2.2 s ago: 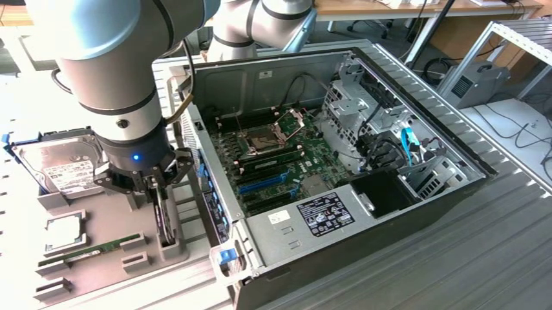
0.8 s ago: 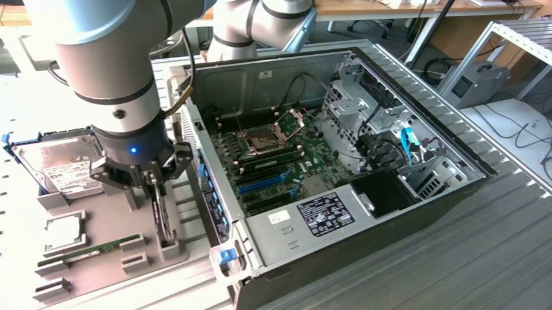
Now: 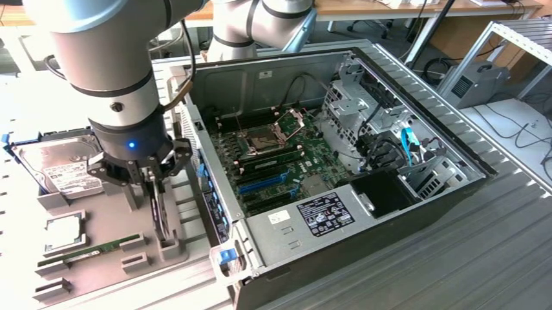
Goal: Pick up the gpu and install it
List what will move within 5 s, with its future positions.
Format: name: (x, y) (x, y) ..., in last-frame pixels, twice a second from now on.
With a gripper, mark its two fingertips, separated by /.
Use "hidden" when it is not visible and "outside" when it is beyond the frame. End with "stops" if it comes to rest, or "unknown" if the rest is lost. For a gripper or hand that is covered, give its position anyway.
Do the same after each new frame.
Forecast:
graphics card: (158, 206) (157, 204) (157, 203) (156, 202) (156, 200) (155, 199) (154, 197) (154, 196) (153, 194) stops
gripper: (161, 189)/(150, 192) (161, 188)/(150, 190) (160, 187)/(149, 189) (160, 185)/(149, 188) (160, 184)/(148, 187) (159, 183)/(148, 185) (159, 181)/(147, 183) (158, 179)/(147, 182) (158, 178)/(146, 180) stops

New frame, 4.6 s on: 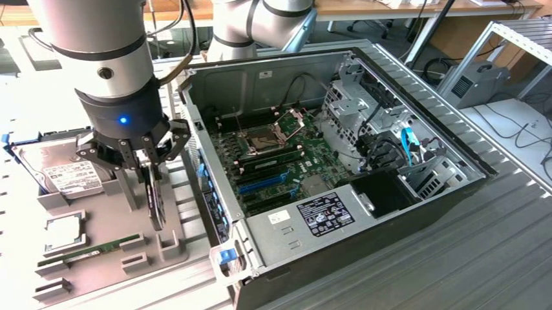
graphics card: (153, 193) (152, 190) (151, 188) (151, 188) (150, 185) (150, 184) (149, 183) (149, 181) (148, 180) stops
gripper: (157, 176)/(146, 178) (157, 173)/(145, 176) (156, 171)/(144, 174) (156, 169)/(143, 172) (155, 168)/(143, 170) (155, 167)/(143, 169) (154, 165)/(142, 168) (154, 164)/(142, 166) (154, 163)/(141, 165) stops

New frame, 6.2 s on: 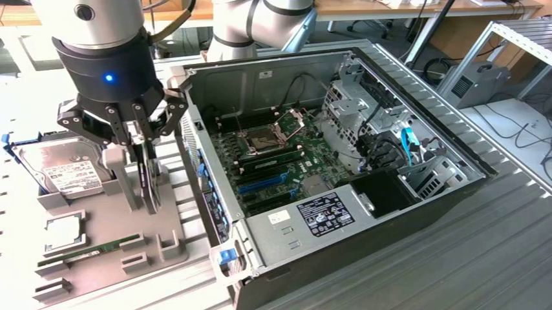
graphics card: (147, 172) (146, 170) (145, 169) (145, 167) (144, 165) (144, 164) (143, 161) (143, 159) (142, 157) stops
gripper: (152, 155)/(139, 157) (151, 153)/(138, 155) (150, 151)/(137, 153) (150, 149)/(137, 152) (150, 148)/(136, 150) (149, 145)/(135, 147) (148, 142)/(134, 145) (147, 140)/(133, 142) stops

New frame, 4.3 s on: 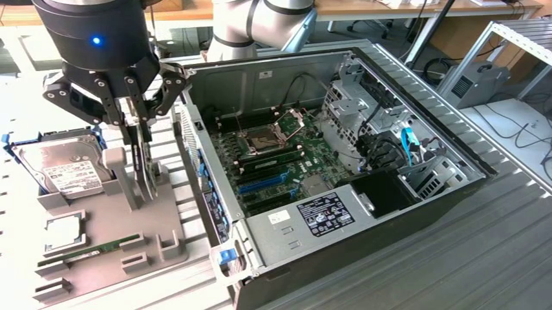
graphics card: (141, 156) (141, 155) (141, 153) (140, 152) (140, 151) (132, 130) (127, 108) (134, 106) (142, 105) (148, 104) (151, 105)
gripper: (147, 137)/(133, 140) (146, 136)/(132, 139) (146, 135)/(132, 138) (146, 134)/(131, 136) (145, 132)/(131, 135) (142, 120)/(127, 122) (134, 92)/(117, 94) (142, 83)/(125, 85) (151, 84)/(134, 86) (154, 85)/(138, 87) (157, 86)/(141, 88)

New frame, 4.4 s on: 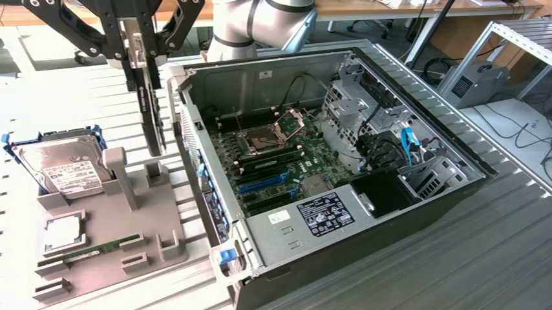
graphics card: (147, 103) (150, 104) (153, 105) (156, 106) (159, 107) (162, 108) (165, 109) (168, 110) (171, 111) (174, 112) (177, 112)
gripper: (154, 85)/(137, 87) (157, 86)/(140, 88) (160, 87)/(143, 89) (162, 88)/(146, 91) (166, 90)/(149, 92) (168, 91)/(152, 93) (171, 92)/(155, 94) (173, 93)/(157, 95) (176, 93)/(160, 95) (178, 94)/(162, 96) (181, 95)/(165, 97)

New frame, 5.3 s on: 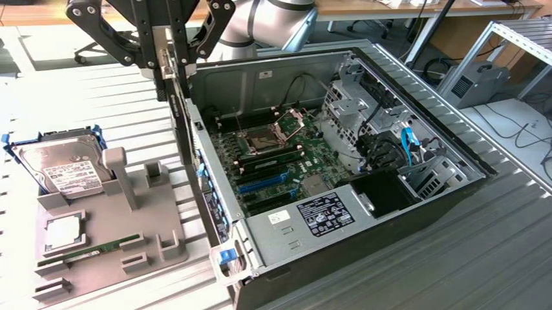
graphics card: (179, 113) (181, 113) (184, 115) (186, 115) (189, 116) (191, 116) (194, 117) (197, 117) (200, 118) (203, 118) (204, 119)
gripper: (183, 95)/(167, 98) (185, 96)/(169, 98) (188, 97)/(172, 99) (190, 98)/(174, 100) (192, 98)/(176, 101) (195, 99)/(179, 101) (198, 100)/(182, 102) (201, 100)/(185, 103) (203, 101)/(188, 103) (206, 101)/(190, 104) (209, 102)/(193, 104)

